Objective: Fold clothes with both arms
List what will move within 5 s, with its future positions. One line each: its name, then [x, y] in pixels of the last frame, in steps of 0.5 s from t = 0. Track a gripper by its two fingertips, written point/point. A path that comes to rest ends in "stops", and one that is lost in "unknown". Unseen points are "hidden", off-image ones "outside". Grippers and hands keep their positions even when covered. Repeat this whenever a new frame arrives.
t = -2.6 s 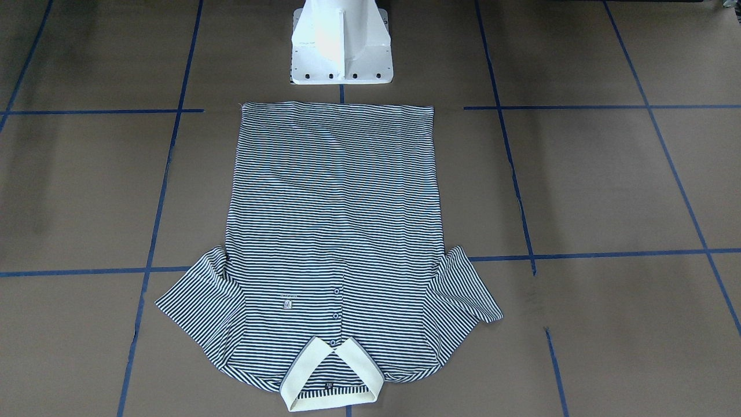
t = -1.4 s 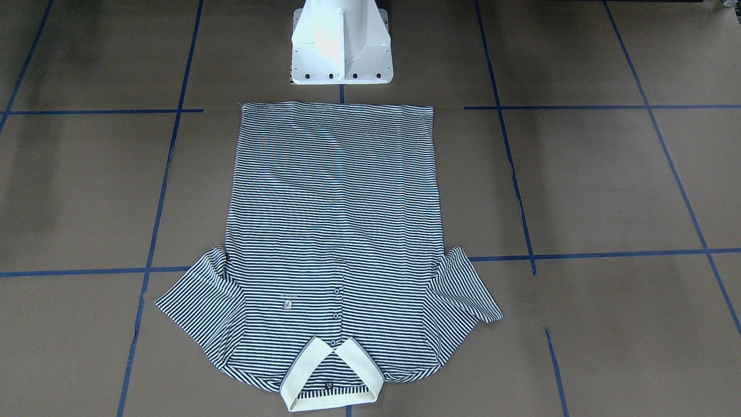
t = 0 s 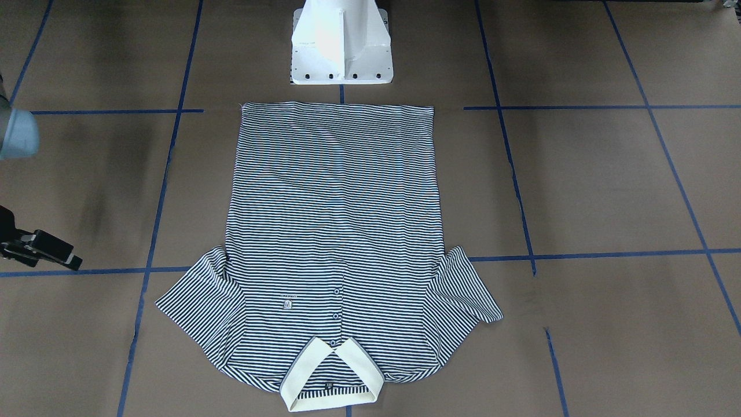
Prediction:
robot's right gripper: [98, 272]/[60, 269] [157, 282]/[120, 278] [178, 293]/[144, 289] [180, 303]/[151, 300] [175, 305]/[158, 303] [179, 304]/[179, 304] [247, 304]/[246, 304] [282, 311]/[282, 311] [286, 317]/[285, 317] [299, 317]/[292, 315] [332, 308]/[305, 301]

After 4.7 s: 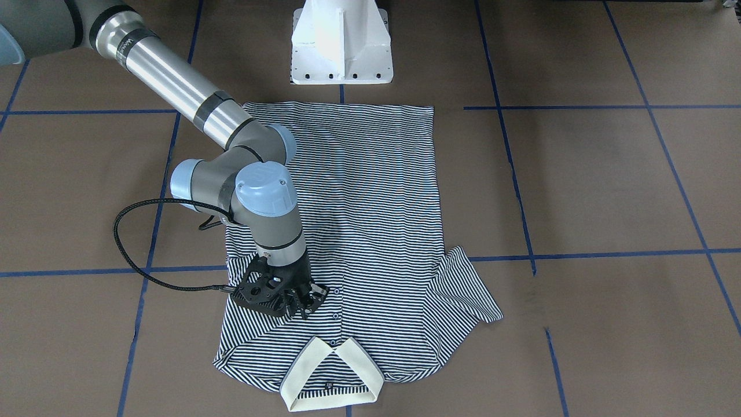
robot's left gripper: outside outside/[725, 152] [683, 214]/[643, 198] [572, 269]/[531, 260] [525, 293]/[491, 284] [508, 309]/[482, 302] [508, 319]/[487, 313] [508, 325]/[487, 320] [505, 324]/[488, 320] [496, 322]/[495, 322] [472, 306]/[471, 305]
robot's right gripper: [305, 316]/[296, 313] [342, 291]/[305, 281] [279, 245]/[240, 236] [220, 220]/[182, 213] [204, 210]/[167, 203] stops

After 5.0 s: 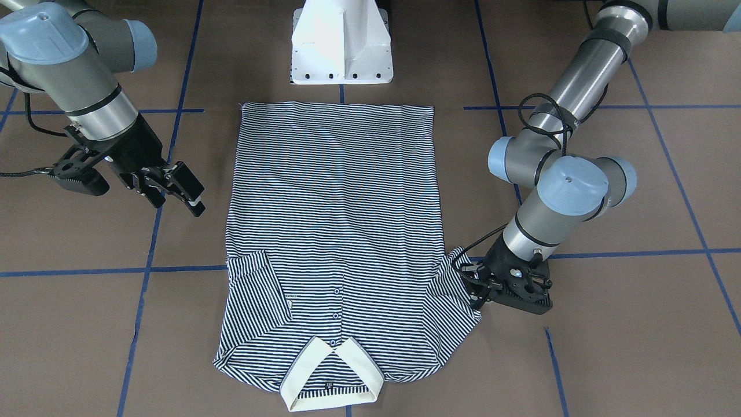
robot's left gripper: [474, 307]/[473, 307] [426, 294]/[425, 294] [404, 305]/[404, 305] [398, 316]/[397, 316] [400, 299]/[384, 295] [403, 232]/[377, 223] [417, 205]/[392, 195] [421, 204]/[396, 195] [422, 205]/[396, 195] [422, 204]/[396, 195] [415, 177]/[390, 172]
robot's right gripper: [200, 213]/[164, 206] [201, 213]/[164, 206] [202, 213]/[165, 206] [202, 213]/[166, 206] [212, 212]/[175, 205] [255, 176]/[222, 166] [277, 124]/[251, 112] [268, 112]/[248, 100] [259, 114]/[243, 104] [248, 111]/[246, 110] [250, 102]/[249, 102]

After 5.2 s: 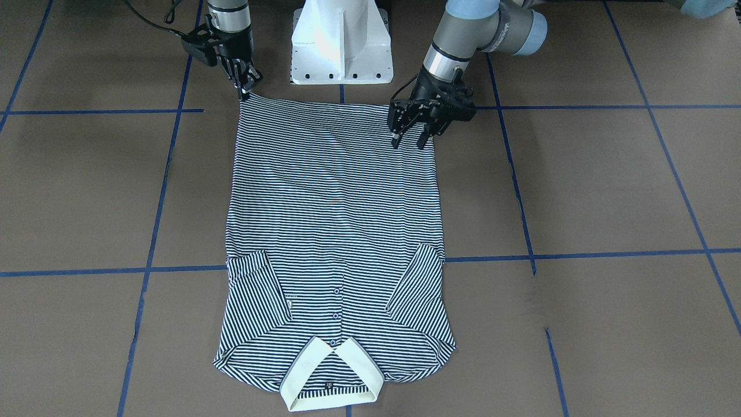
striped polo shirt: [335, 249] [334, 248] [333, 248] [333, 248] [333, 248] [333, 244] [330, 234] [329, 226] [329, 223] [329, 219] [330, 233]
robot's left gripper: [419, 148]/[395, 146] [437, 111]/[418, 112] [438, 106]/[419, 108] [436, 107]/[419, 108] [433, 109]/[419, 110] [425, 110]/[424, 110] [420, 104]/[420, 104] [417, 76]/[417, 76] [412, 57]/[412, 57] [414, 96]/[414, 96] [420, 181]/[420, 181]
robot's right gripper: [245, 100]/[245, 99] [239, 99]/[238, 98] [238, 99]/[238, 99] [238, 99]/[237, 99] [238, 99]/[237, 99] [238, 99]/[237, 99] [238, 97]/[237, 96] [234, 80]/[234, 80] [228, 71]/[228, 71] [230, 95]/[230, 95] [224, 176]/[224, 176]

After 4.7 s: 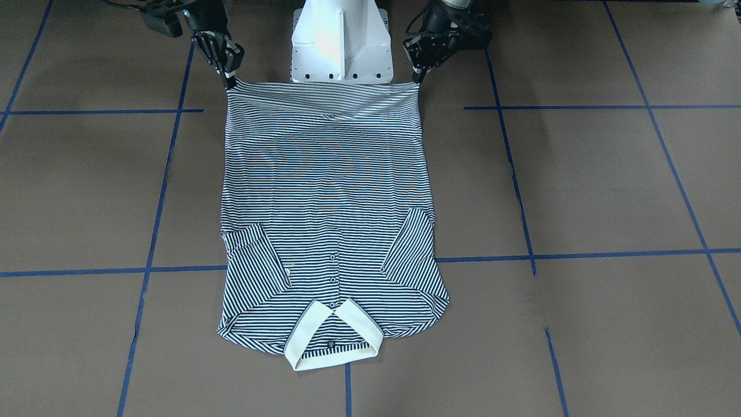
striped polo shirt: [329, 218] [330, 241] [331, 264] stops
robot's left gripper: [412, 125]/[411, 125] [431, 215]/[431, 215] [448, 269]/[448, 269] [461, 284]/[461, 285] [461, 289]/[461, 289] [456, 290]/[456, 290] [456, 289]/[449, 291] [468, 274]/[430, 278] [452, 243]/[416, 241] [447, 236]/[412, 231] [447, 235]/[412, 231]
robot's right gripper: [228, 120]/[228, 120] [217, 206]/[217, 206] [210, 282]/[209, 282] [212, 312]/[211, 312] [214, 317]/[213, 316] [225, 313]/[223, 312] [233, 320]/[217, 308] [246, 313]/[211, 289] [252, 237]/[219, 220] [249, 216]/[221, 199] [233, 220]/[214, 203]

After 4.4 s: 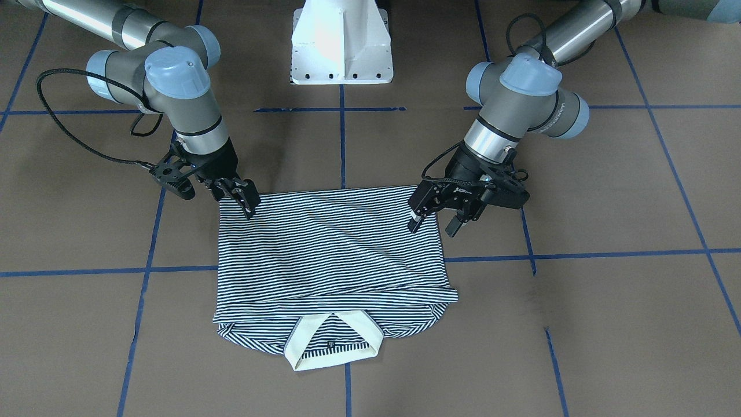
striped polo shirt: [331, 269] [331, 269] [331, 269] [329, 267] [327, 264] [319, 243] [304, 198] [292, 162] stops
robot's left gripper: [447, 236]/[411, 232] [447, 235]/[412, 231] [447, 236]/[412, 232] [448, 236]/[413, 232] [448, 236]/[413, 232] [446, 235]/[411, 232] [437, 226]/[403, 223] [411, 177]/[379, 175] [417, 148]/[390, 151] [418, 151]/[394, 154] [418, 158]/[396, 161]
robot's right gripper: [251, 216]/[222, 199] [236, 220]/[216, 203] [230, 218]/[212, 202] [234, 211]/[221, 199] [226, 201]/[226, 200] [235, 140]/[235, 140] [254, 55]/[253, 55] [256, 68]/[240, 61] [217, 117]/[194, 102] [201, 132]/[178, 116] [199, 138]/[175, 121]

